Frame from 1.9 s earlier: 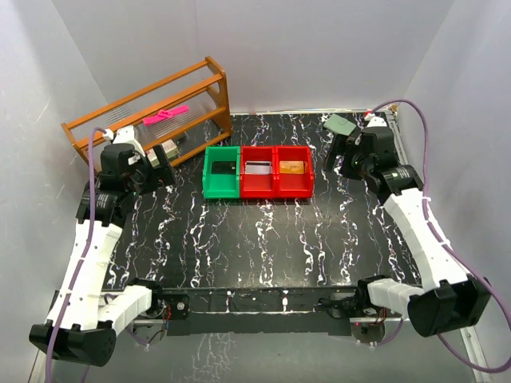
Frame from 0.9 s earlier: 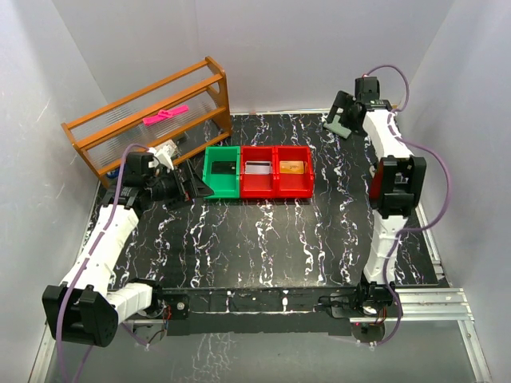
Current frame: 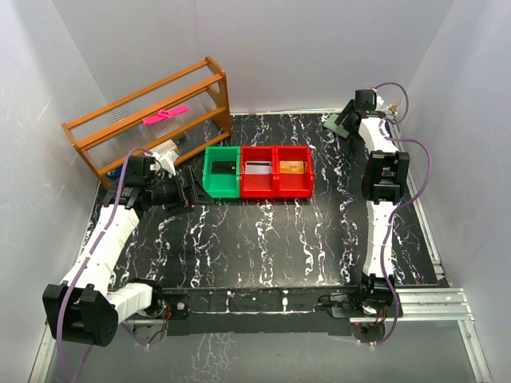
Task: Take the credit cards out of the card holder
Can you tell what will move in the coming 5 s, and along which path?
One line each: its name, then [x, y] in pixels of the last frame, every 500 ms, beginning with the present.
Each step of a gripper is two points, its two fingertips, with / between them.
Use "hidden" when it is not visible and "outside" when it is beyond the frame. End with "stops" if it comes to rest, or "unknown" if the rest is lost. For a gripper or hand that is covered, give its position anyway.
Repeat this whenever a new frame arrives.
pale green card holder: [339, 126] [340, 146] [340, 166] [341, 182] [341, 182] [341, 183] [341, 183] [340, 185] [342, 200] [341, 203] [312, 223]
robot's left gripper: [193, 209]/[213, 200] [191, 210]/[211, 202] [190, 211]/[210, 202] [190, 208]/[210, 198] [190, 207]/[211, 197] [189, 211]/[210, 201] [187, 211]/[208, 201] [182, 210]/[202, 197] [190, 210]/[208, 196] [185, 205]/[203, 192] [188, 206]/[206, 194]
robot's right gripper: [339, 125]/[353, 135] [344, 129]/[348, 132] [347, 158]/[349, 160] [349, 175]/[358, 183] [300, 185]/[312, 191] [299, 180]/[310, 184] [329, 158]/[342, 164] [335, 173]/[349, 178] [339, 192]/[352, 198] [339, 194]/[355, 200] [319, 215]/[328, 218]

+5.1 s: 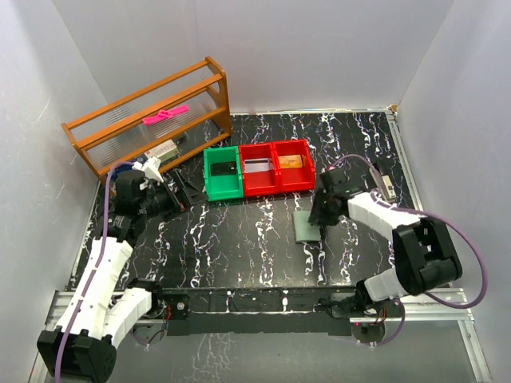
pale green card holder: [307, 226] [267, 247] [261, 250] [258, 249] [257, 248] stops
robot's left gripper: [189, 207]/[207, 195] [211, 235]/[225, 225] [223, 240]/[237, 231] [235, 253]/[247, 245] [244, 256]/[252, 250] [246, 252]/[247, 251] [242, 251]/[248, 247] [241, 251]/[248, 247] [241, 251]/[247, 247] [242, 252]/[254, 246] [252, 252]/[257, 249]
robot's right gripper: [311, 220]/[320, 223] [269, 237]/[279, 239] [262, 238]/[275, 237] [265, 252]/[273, 253] [260, 254]/[268, 256] [259, 251]/[271, 254] [268, 238]/[280, 238] [263, 243]/[274, 242] [262, 243]/[273, 241] [265, 242]/[271, 242] [262, 241]/[268, 242]

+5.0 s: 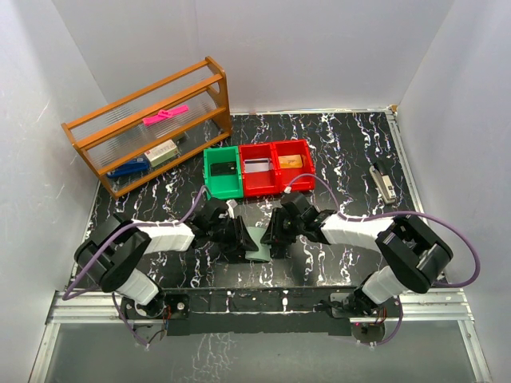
pale green card holder: [258, 244] [255, 243] [253, 243] [253, 243] [252, 243] [252, 244] [252, 242] [245, 242] [241, 243] [243, 243] [246, 243]
robot's left gripper: [252, 252]/[258, 249] [252, 249]/[255, 248] [247, 249]/[251, 248] [247, 249]/[250, 248] [247, 249]/[250, 248] [243, 251]/[250, 248] [222, 244]/[243, 235] [197, 230]/[217, 217] [204, 239]/[226, 227] [214, 236]/[234, 226] [226, 239]/[247, 232]
robot's right gripper: [262, 241]/[268, 242] [264, 240]/[269, 241] [274, 243]/[283, 244] [269, 244]/[279, 245] [268, 246]/[274, 247] [269, 245]/[271, 246] [262, 236]/[264, 236] [249, 231]/[251, 231] [241, 230]/[243, 230] [274, 240]/[275, 241] [278, 239]/[280, 240]

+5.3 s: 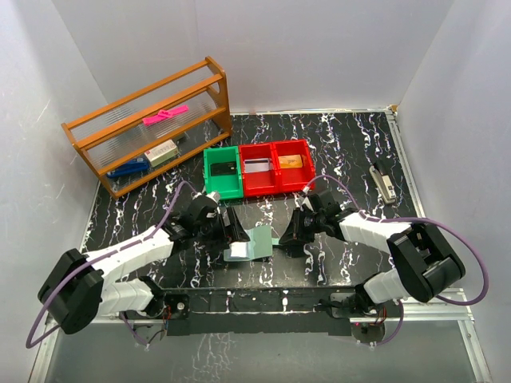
robot's left gripper: [229, 246]/[249, 238] [237, 246]/[252, 239] [230, 245]/[248, 239] [230, 246]/[247, 241] [228, 245]/[245, 241] [238, 240]/[250, 237] [253, 246]/[264, 242] [252, 250]/[264, 247] [262, 251]/[272, 249] [266, 250]/[274, 249] [264, 254]/[275, 252]
robot's right gripper: [280, 241]/[282, 242] [280, 242]/[282, 242] [281, 243]/[283, 244] [280, 243]/[282, 244] [281, 244]/[283, 245] [281, 246]/[283, 247] [280, 245]/[283, 247] [274, 215]/[280, 218] [269, 220]/[272, 221] [266, 230]/[268, 231] [267, 238]/[270, 239]

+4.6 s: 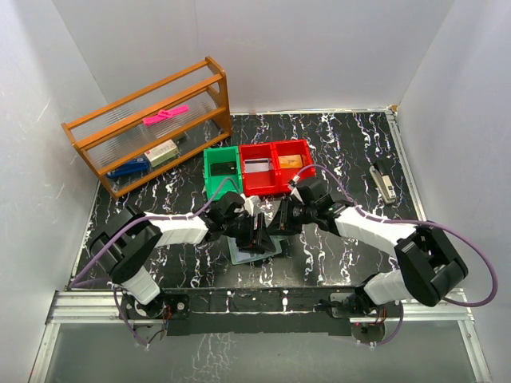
robot's left gripper: [264, 252]/[275, 250] [259, 251]/[271, 249] [231, 248]/[243, 245] [215, 242]/[227, 236] [204, 242]/[217, 235] [204, 243]/[218, 236] [212, 243]/[226, 236] [229, 251]/[239, 246] [234, 251]/[242, 247] [228, 250]/[237, 245] [222, 247]/[231, 243]
robot's right gripper: [265, 231]/[268, 232] [269, 240]/[273, 241] [264, 242]/[270, 243] [238, 240]/[253, 238] [233, 246]/[252, 240] [235, 246]/[251, 241] stops

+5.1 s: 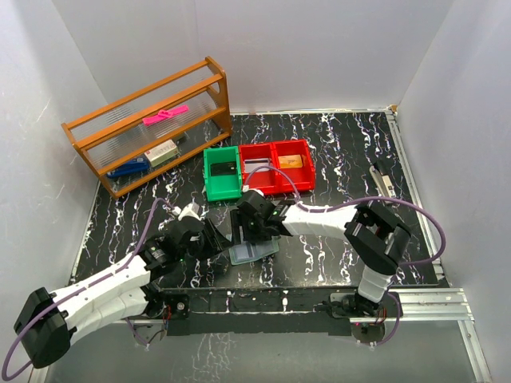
robot's left gripper: [222, 248]/[231, 243] [220, 249]/[229, 244] [216, 248]/[226, 243] [217, 249]/[227, 244] [227, 248]/[237, 244] [232, 248]/[242, 244] [229, 248]/[239, 243] [224, 248]/[234, 243] [220, 249]/[231, 244] [218, 249]/[229, 244] [214, 245]/[224, 239]

